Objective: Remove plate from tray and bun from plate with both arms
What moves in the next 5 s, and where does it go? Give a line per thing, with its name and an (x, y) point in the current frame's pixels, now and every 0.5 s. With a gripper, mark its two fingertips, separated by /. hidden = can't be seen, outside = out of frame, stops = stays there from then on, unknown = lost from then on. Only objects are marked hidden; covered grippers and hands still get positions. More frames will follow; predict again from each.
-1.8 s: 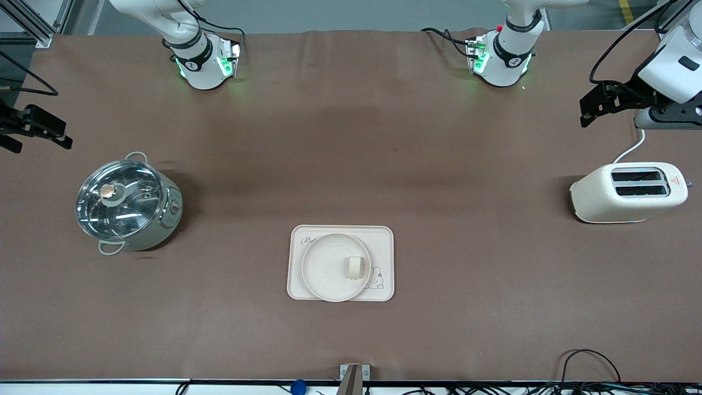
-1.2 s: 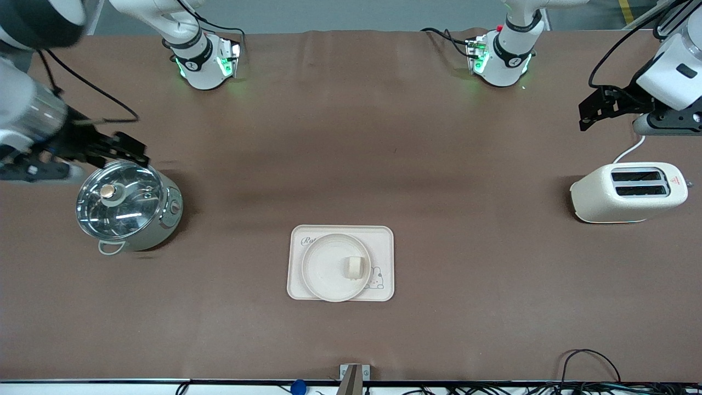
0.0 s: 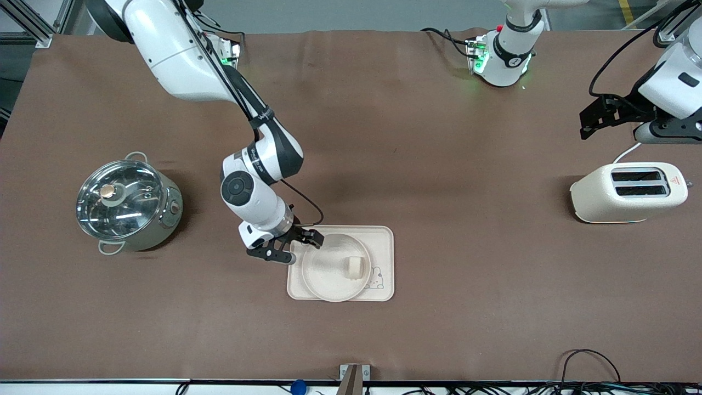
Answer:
round cream plate: (337, 267) (337, 267) (337, 268) (338, 269) (336, 261) (360, 212) (358, 180) stops
small white bun: (355, 267) (355, 267) (356, 268) (356, 270) (354, 262) (378, 212) (375, 179) (371, 176) (372, 178) hidden hidden
robot's left gripper: (583, 136)/(632, 137) (585, 138)/(634, 138) (587, 140)/(636, 140) (588, 140)/(637, 140) (588, 140)/(637, 140) (586, 142)/(634, 142) (576, 145)/(623, 146) (509, 173)/(550, 169) (437, 199)/(471, 190) (384, 194)/(413, 181) (360, 186)/(383, 173)
robot's right gripper: (291, 242)/(318, 246) (294, 252)/(312, 256) (301, 260)/(311, 262) (305, 264)/(306, 265) (302, 254)/(303, 254) (325, 212)/(326, 212) (325, 179)/(326, 179) (322, 175)/(324, 175) (312, 181)/(325, 180) (281, 192)/(307, 192) (233, 174)/(264, 178)

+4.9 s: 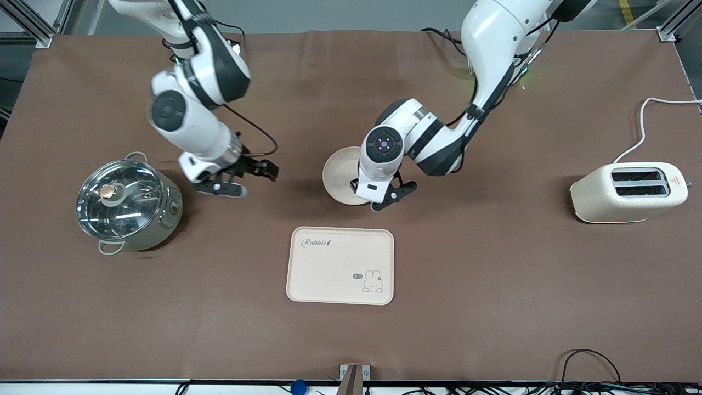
robot's left gripper: (362, 187)/(385, 174) (361, 182)/(380, 171) (362, 184)/(377, 175) (363, 185)/(371, 180) (390, 210)/(399, 202) (479, 245)/(487, 236) (492, 248)/(505, 233) (496, 261)/(518, 240) (543, 241)/(579, 227) (573, 177)/(622, 172) (583, 124)/(633, 124)
robot's right gripper: (241, 175)/(271, 178) (143, 178)/(175, 181) (41, 163)/(85, 164) (22, 154)/(67, 155) (23, 144)/(68, 145) (29, 136)/(74, 137) stops

